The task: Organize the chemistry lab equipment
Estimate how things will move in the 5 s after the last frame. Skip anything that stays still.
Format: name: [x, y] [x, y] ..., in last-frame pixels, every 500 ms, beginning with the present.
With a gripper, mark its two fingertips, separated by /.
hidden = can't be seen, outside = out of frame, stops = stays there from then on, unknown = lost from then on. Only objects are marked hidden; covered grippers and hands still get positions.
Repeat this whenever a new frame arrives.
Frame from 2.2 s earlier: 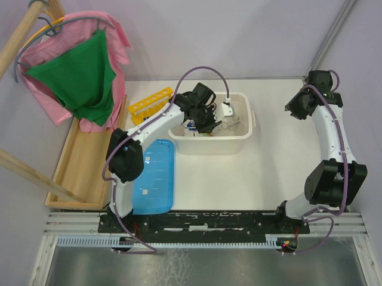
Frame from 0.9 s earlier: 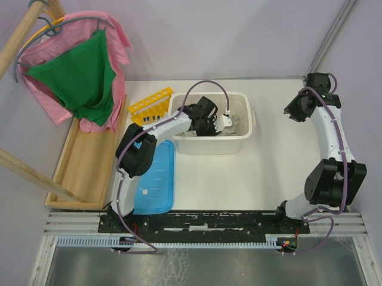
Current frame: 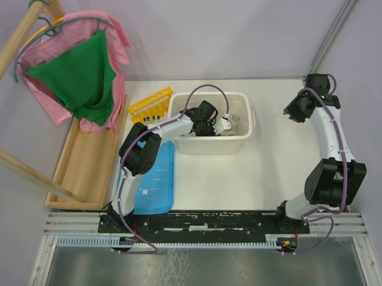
robot's left gripper: [207, 141]/[208, 143] [207, 140]/[207, 142] [206, 138]/[207, 142] [205, 135]/[207, 141] [210, 109]/[214, 116] [158, 98]/[166, 100] [144, 166]/[150, 164] [154, 182]/[162, 180] [170, 182]/[175, 181] [169, 177]/[174, 176] [173, 177]/[175, 177]
robot's right gripper: [286, 113]/[290, 117] [285, 114]/[289, 118] [284, 115]/[288, 118] [284, 115]/[288, 118] [283, 115]/[287, 118] [282, 114]/[286, 117] [280, 112]/[284, 115] [279, 121]/[283, 124] [276, 120]/[280, 123] [274, 120]/[278, 123] [273, 121]/[277, 124]

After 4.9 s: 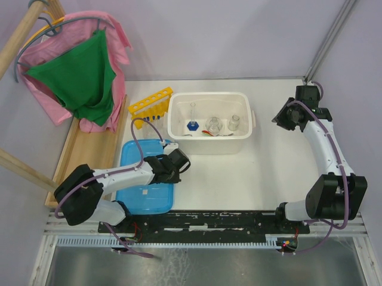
blue plastic lid: [145, 176] [142, 176] [143, 162] [130, 149] [136, 137] [155, 115] [173, 108] [181, 107] [190, 107] [190, 104] [208, 72]
robot's left gripper: [173, 178]/[175, 178] [172, 178]/[172, 178] [170, 161]/[170, 161] [160, 139]/[160, 139] [163, 117]/[163, 117] [189, 97]/[189, 97] [210, 103]/[210, 103] [214, 102]/[214, 102] [218, 104]/[218, 104] [219, 107]/[220, 107] [186, 95]/[206, 98]
robot's right gripper: [273, 120]/[277, 123] [273, 123]/[276, 126] [272, 126]/[275, 128] [271, 125]/[275, 128] [270, 112]/[273, 114] [254, 96]/[257, 99] [229, 78]/[234, 84] [221, 81]/[226, 87] [210, 88]/[215, 94] [210, 90]/[211, 92] [213, 73]/[214, 75]

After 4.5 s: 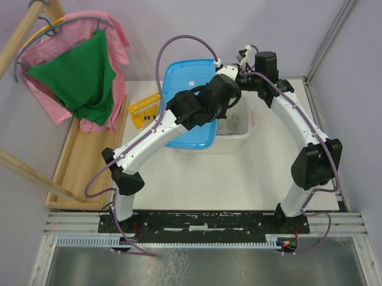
blue plastic lid: [190, 104] [209, 69] [223, 38] [221, 36] [219, 39] [210, 42] [196, 47] [192, 66] [190, 81] [198, 68] [198, 74]
robot's left gripper: [219, 106]/[221, 107] [180, 94]/[200, 96] [170, 94]/[182, 86] [180, 75]/[186, 66] [186, 74]/[190, 65] [189, 64]/[191, 60] [178, 60]/[179, 59] [178, 49]/[181, 50] [188, 88]/[189, 90] [196, 81]/[198, 82] [189, 92]/[190, 93]
robot's right gripper: [210, 90]/[211, 92] [215, 69]/[217, 71] [249, 33]/[248, 35] [246, 36]/[245, 39] [246, 36]/[245, 38] [235, 42]/[235, 44] [240, 46]/[242, 53] [255, 47]/[259, 54] [253, 52]/[256, 60] [238, 52]/[239, 59] [244, 46]/[245, 54]

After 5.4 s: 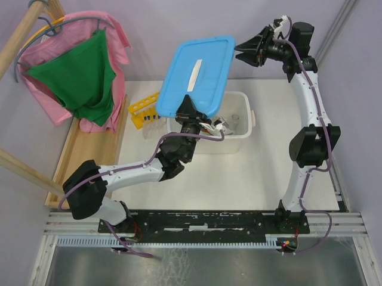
blue plastic lid: [196, 76] [198, 81] [202, 84] [210, 65] [237, 58] [243, 52] [235, 49] [228, 45] [202, 62] [200, 79] [206, 101]
robot's left gripper: [190, 95]/[191, 96] [192, 100]/[194, 102] [191, 103]/[194, 105] [195, 100]/[206, 110] [194, 84]/[215, 86] [188, 77]/[192, 67] [200, 68]/[197, 57] [200, 54]/[199, 53] [177, 67]/[177, 66] [170, 70]/[170, 69] [181, 94]/[181, 93]
robot's right gripper: [236, 49]/[237, 56] [231, 49]/[231, 56] [225, 58]/[226, 61] [237, 41]/[237, 44] [263, 44]/[264, 46] [278, 25]/[278, 28] [277, 26]/[277, 28] [262, 34]/[262, 36] [264, 44]/[269, 50] [274, 53]/[280, 57] [260, 61]/[265, 65]

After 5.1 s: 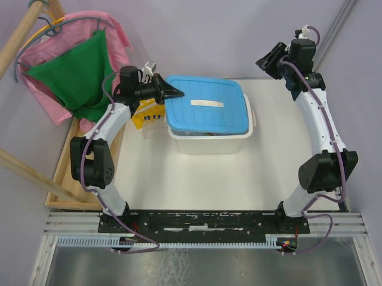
blue plastic lid: [207, 105] [208, 96] [209, 100] [210, 106] [210, 110] [211, 111] [211, 111] [211, 111] [211, 112] [205, 111] [201, 107]
white plastic bin: [210, 122] [211, 123] [211, 123] [211, 123] [211, 123] [211, 123] [211, 123] [211, 123] [211, 123] [206, 122] [201, 121]
robot's left gripper: [183, 95]/[184, 95] [184, 89]/[184, 88] [184, 95]/[185, 94] [186, 100]/[186, 99] [185, 104]/[185, 104] [185, 104]/[186, 103] [185, 104]/[186, 103] [186, 106]/[187, 106] [185, 106]/[186, 105] [178, 108]/[187, 99] [173, 95]/[185, 86]
robot's right gripper: [259, 62]/[264, 66] [258, 67]/[263, 71] [258, 67]/[263, 71] [257, 68]/[262, 71] [248, 69]/[253, 72] [243, 75]/[247, 76] [241, 77]/[245, 79] [235, 87]/[239, 88] [231, 102]/[234, 103] [226, 113]/[229, 113] [226, 113]/[229, 113]

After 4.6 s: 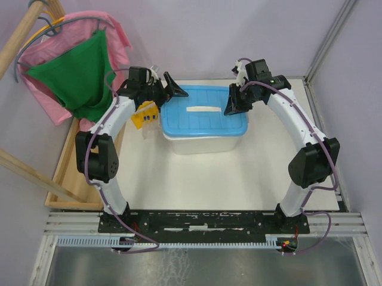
blue plastic lid: [204, 111] [200, 106] [197, 105] [195, 105] [199, 103] [202, 104] [199, 97] [195, 78] stops
white plastic bin: [205, 122] [199, 121] [197, 121] [194, 120] [193, 120] [193, 120] [192, 118] stops
robot's left gripper: [176, 106]/[186, 95] [172, 96]/[185, 87] [167, 103]/[183, 96] [160, 100]/[177, 95] [171, 95]/[177, 93] [177, 97]/[178, 97] [174, 91]/[174, 91] [168, 79]/[168, 79] stops
robot's right gripper: [225, 113]/[228, 113] [225, 114]/[228, 114] [222, 116]/[225, 116] [221, 117]/[223, 116] [222, 118]/[224, 117] [223, 85]/[230, 85] [246, 53]/[249, 59] [241, 53]/[242, 60] [240, 55]/[241, 61] [238, 57]/[239, 63] [230, 64]/[230, 64]

